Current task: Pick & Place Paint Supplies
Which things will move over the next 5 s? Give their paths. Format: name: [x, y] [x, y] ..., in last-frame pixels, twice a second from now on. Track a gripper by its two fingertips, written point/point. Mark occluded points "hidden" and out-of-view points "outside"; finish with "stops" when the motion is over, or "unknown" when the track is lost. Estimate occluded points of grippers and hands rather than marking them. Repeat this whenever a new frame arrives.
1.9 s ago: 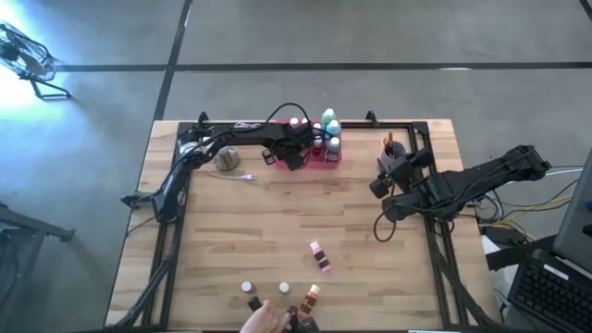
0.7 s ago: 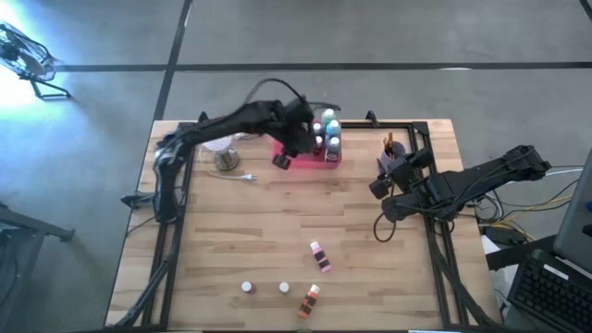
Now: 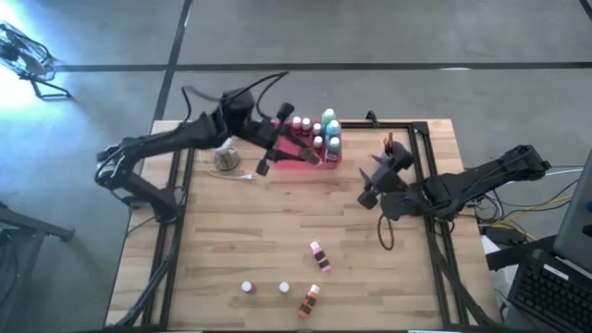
dark paint bottle with white cap: [308, 155] [295, 154] [305, 165] [312, 166] [318, 168] [325, 169] stops
robot's left gripper: [309, 149]/[305, 158] [283, 148]/[282, 158] [291, 158]/[289, 168] [292, 174]/[287, 184] [304, 185]/[304, 193] [321, 183]/[321, 185] [322, 181]/[320, 179] stops
robot's right gripper: [361, 168]/[372, 156] [333, 202]/[336, 186] [323, 198]/[326, 184] [324, 190]/[329, 177] [343, 196]/[350, 186] [343, 200]/[346, 190] [343, 184]/[348, 174] [334, 179]/[337, 169] [321, 175]/[325, 164] [316, 172]/[319, 163] [316, 172]/[318, 166]

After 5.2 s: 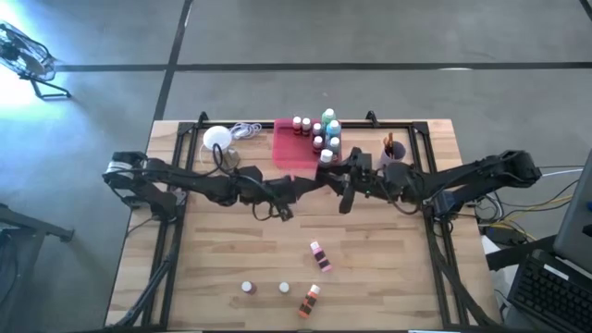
dark paint bottle with white cap: [324, 166] [338, 177] [339, 194] [338, 190] [338, 186] [338, 185] [338, 186] [337, 186] [337, 186] [336, 188] [317, 172]
robot's left gripper: [323, 185]/[321, 184] [316, 166]/[318, 183] [309, 168]/[307, 180] [319, 165]/[317, 181] [330, 166]/[327, 183] [342, 172]/[337, 189] [344, 174]/[340, 189] [343, 175]/[340, 189] [342, 173]/[339, 187] [339, 177]/[337, 186] [324, 164]/[323, 173]
robot's right gripper: [317, 172]/[319, 166] [332, 181]/[334, 174] [335, 202]/[334, 194] [333, 198]/[334, 190] [332, 191]/[333, 183] [332, 191]/[333, 183] [332, 192]/[333, 184] [332, 193]/[333, 186] [332, 193]/[333, 186] [333, 195]/[333, 187] [335, 203]/[336, 189]

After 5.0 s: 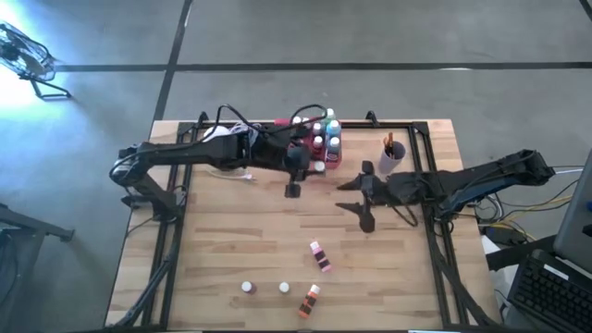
dark paint bottle with white cap: [317, 172] [316, 167] [314, 161] [313, 155] [317, 157] [317, 157] [318, 157] hidden [315, 154] stops
robot's left gripper: [324, 164]/[323, 173] [312, 136]/[315, 143] [311, 137]/[313, 144] [317, 144]/[318, 151] [321, 150]/[323, 157] [321, 150]/[323, 158] [324, 145]/[326, 158] [327, 141]/[329, 155] [317, 129]/[319, 144] [276, 152]/[279, 168] [247, 214]/[247, 230]
robot's right gripper: [335, 203]/[336, 189] [342, 184]/[350, 171] [348, 170]/[358, 160] [349, 169]/[359, 159] [348, 170]/[359, 158] [349, 169]/[358, 159] [348, 170]/[359, 158] [349, 169]/[358, 159] [349, 169]/[358, 160] [341, 176]/[346, 167] [336, 185]/[339, 178]

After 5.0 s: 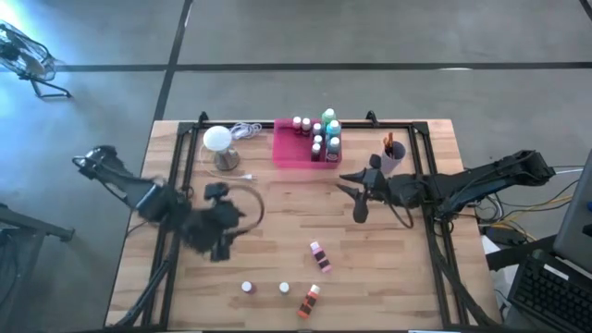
purple paint bottle with white cap: [249, 288] [249, 288] [249, 288] [249, 288] [249, 288] [249, 287] [249, 287] [250, 287] [249, 285] [255, 252] [279, 197]
robot's left gripper: [247, 214]/[247, 230] [218, 263]/[220, 279] [230, 279]/[232, 294] [238, 280]/[239, 295] [245, 281]/[246, 296] [248, 279]/[249, 294] [249, 279]/[250, 293] [249, 278]/[250, 293] [252, 281]/[252, 289] [261, 247]/[261, 256] [281, 184]/[284, 193]

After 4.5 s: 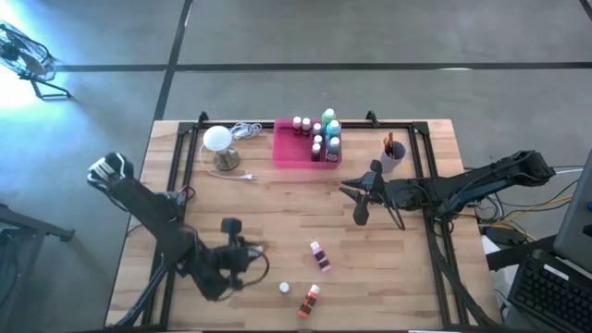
purple paint bottle with white cap: [255, 252] [279, 197] [294, 155] [296, 132] [302, 132] stops
robot's left gripper: [261, 247]/[261, 256] [281, 184]/[284, 193] [293, 140]/[296, 148] [297, 124]/[301, 130] [303, 123]/[307, 129] [303, 125]/[306, 131] [304, 128]/[308, 133] [303, 128]/[308, 136] [299, 122]/[304, 131] [304, 149]/[306, 160] [287, 213]/[285, 226]
robot's right gripper: [339, 188]/[341, 183] [343, 184]/[344, 182] [343, 183]/[345, 179] [347, 165]/[351, 160] [350, 155]/[356, 149] [353, 147]/[358, 143] [354, 146]/[356, 144] [353, 147]/[357, 143] [350, 149]/[356, 144] [338, 164]/[342, 156] [335, 171]/[337, 165]

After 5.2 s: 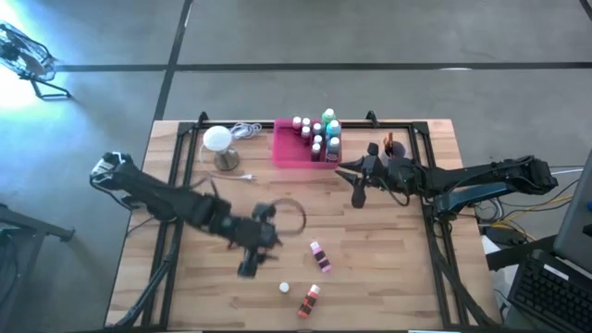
robot's left gripper: [282, 243]/[279, 256] [282, 269]/[275, 283] [285, 270]/[278, 285] [288, 273]/[281, 288] [283, 267]/[277, 282] [284, 281]/[278, 295] [288, 281]/[282, 295] [290, 280]/[284, 294] [291, 283]/[285, 297] stops
robot's right gripper: [335, 171]/[337, 166] [335, 177]/[336, 174] [334, 181]/[336, 176] [334, 184]/[336, 177] [335, 195]/[337, 186] stops

